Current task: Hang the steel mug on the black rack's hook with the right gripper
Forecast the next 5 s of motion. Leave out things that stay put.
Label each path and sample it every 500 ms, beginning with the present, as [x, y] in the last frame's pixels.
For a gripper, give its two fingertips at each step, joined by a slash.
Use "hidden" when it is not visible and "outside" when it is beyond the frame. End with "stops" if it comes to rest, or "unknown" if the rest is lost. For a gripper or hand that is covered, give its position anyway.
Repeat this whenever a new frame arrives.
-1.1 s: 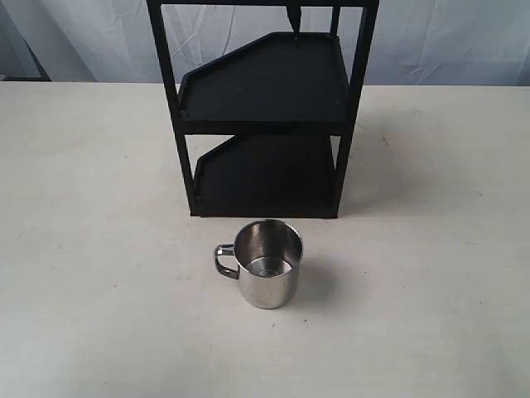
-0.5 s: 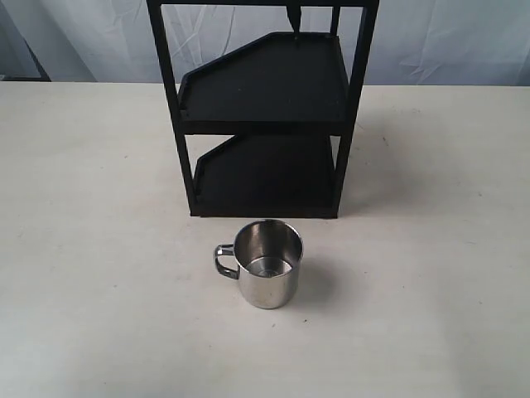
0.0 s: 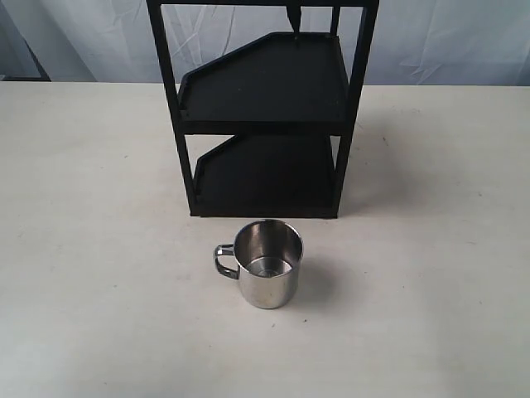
steel mug: [265, 264] [265, 264] [265, 264] [265, 264] [258, 258] [247, 250] [301, 87] [300, 102] [299, 109] [296, 93] [295, 89]
robot's right gripper: outside [489, 114]/[489, 114] [300, 232]/[338, 230] [288, 244]/[324, 241] [304, 250]/[306, 250] [281, 250]/[283, 250] [321, 122]/[322, 125] [318, 138]/[319, 140] [313, 145]/[313, 147] [313, 138]/[314, 140] [317, 122]/[317, 125]

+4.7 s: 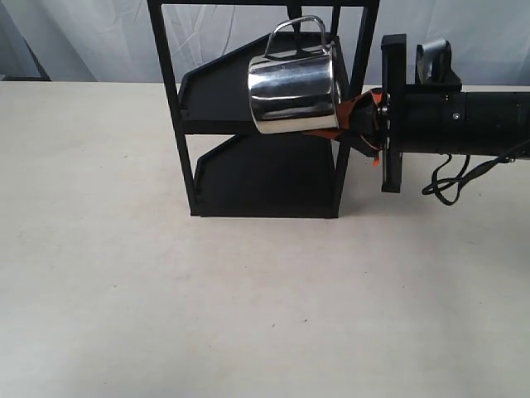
steel mug: [296, 85] [295, 91] [294, 96] stops
robot's right gripper: [310, 121]/[311, 124] [319, 130]/[320, 132] [317, 122]/[329, 155] [317, 110]/[334, 155] [371, 106]/[392, 134] [424, 154]/[426, 155] [491, 119]/[494, 119] outside outside outside outside

